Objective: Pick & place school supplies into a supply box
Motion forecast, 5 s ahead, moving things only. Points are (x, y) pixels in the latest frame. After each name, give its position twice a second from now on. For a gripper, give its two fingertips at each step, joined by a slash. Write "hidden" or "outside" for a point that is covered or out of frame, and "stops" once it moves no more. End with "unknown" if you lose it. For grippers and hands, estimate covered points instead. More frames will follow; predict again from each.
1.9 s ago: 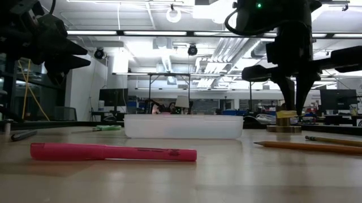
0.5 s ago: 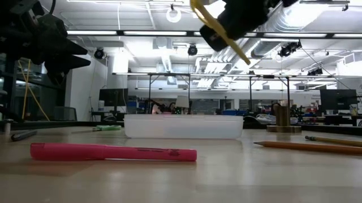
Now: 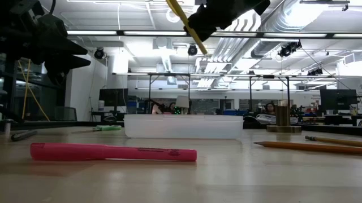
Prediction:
yellow scissors: (185, 20) (176, 10) hidden hidden hidden hidden hidden hidden (176, 44) (183, 57) (186, 76)
robot's right gripper: (186, 26)/(186, 26) (173, 5)/(173, 6) outside outside outside outside outside (173, 26)/(173, 27) (179, 47)/(179, 47) (187, 57)/(187, 57) (189, 88)/(189, 88)

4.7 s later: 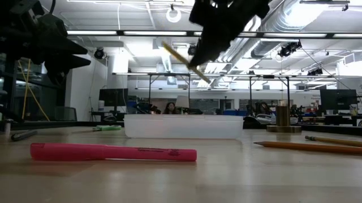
yellow scissors: (186, 62) (186, 86) (187, 109) (189, 114) (190, 118) (192, 121) (194, 125) (196, 129) (198, 133) stops
robot's right gripper: (188, 67)/(188, 68) (190, 99)/(190, 99) (196, 115)/(196, 116) (198, 118)/(197, 118) (200, 119)/(200, 120) (200, 128)/(199, 128) (200, 128)/(199, 128) (200, 127)/(199, 128) (193, 122)/(191, 122) (176, 101)/(175, 103) (176, 91)/(175, 92)

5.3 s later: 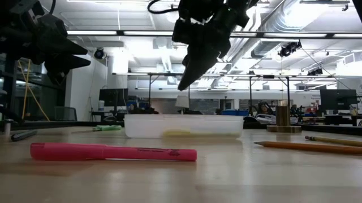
robot's left gripper: (90, 64)/(86, 52) (92, 66)/(90, 55) (93, 68)/(91, 58) (93, 68)/(92, 58) (93, 68)/(92, 59) (94, 68)/(93, 59) (94, 69)/(95, 60) (95, 62)/(97, 53) (103, 55)/(107, 49) (113, 42)/(120, 39) (116, 64)/(124, 60)
robot's right gripper: (180, 86)/(179, 87) (182, 52)/(181, 55) (192, 23)/(191, 26) (205, 21)/(203, 25) (214, 23)/(212, 27) (236, 24)/(235, 28) (255, 29)/(253, 34) (264, 42)/(262, 46) (268, 47)/(265, 51) (270, 46)/(267, 50) (271, 45)/(267, 50)

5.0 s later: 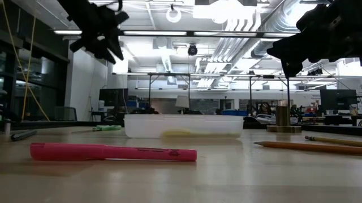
green-handled scissors: (99, 129) (99, 129) (99, 129) (99, 129) (99, 129) (99, 129) (99, 129) (99, 129) (99, 129) (100, 123) (103, 109)
robot's left gripper: (116, 64)/(124, 60) (109, 81)/(118, 78) (105, 96)/(115, 94) (108, 112)/(117, 112) (104, 121)/(114, 121) (107, 121)/(117, 121) (105, 129)/(114, 130) (105, 131)/(114, 132) (107, 132)/(111, 132) (108, 125)/(112, 126) (112, 118)/(116, 117)

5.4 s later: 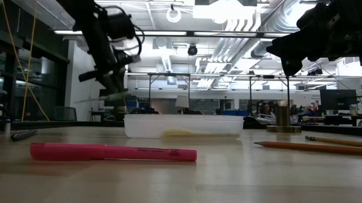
green-handled scissors: (105, 98) (130, 50) hidden hidden hidden hidden hidden hidden hidden hidden (160, 22)
robot's left gripper: (120, 97)/(125, 95) (140, 50)/(143, 45) outside outside outside outside outside outside outside (158, 4)/outside (174, 20)/(175, 14)

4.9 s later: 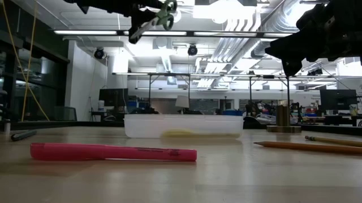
green-handled scissors: (157, 20) (170, 32) (183, 45) (189, 61) (190, 79) (188, 93) (186, 104) (188, 111) (189, 116) (189, 121) (188, 130)
robot's left gripper: (170, 16)/(171, 9) (188, 29)/(189, 22) (200, 38)/(201, 33) (211, 49)/(212, 45) (212, 73)/(212, 71) (210, 88)/(209, 87) (211, 97)/(210, 97) (209, 105)/(208, 105) (213, 112)/(212, 112) stops

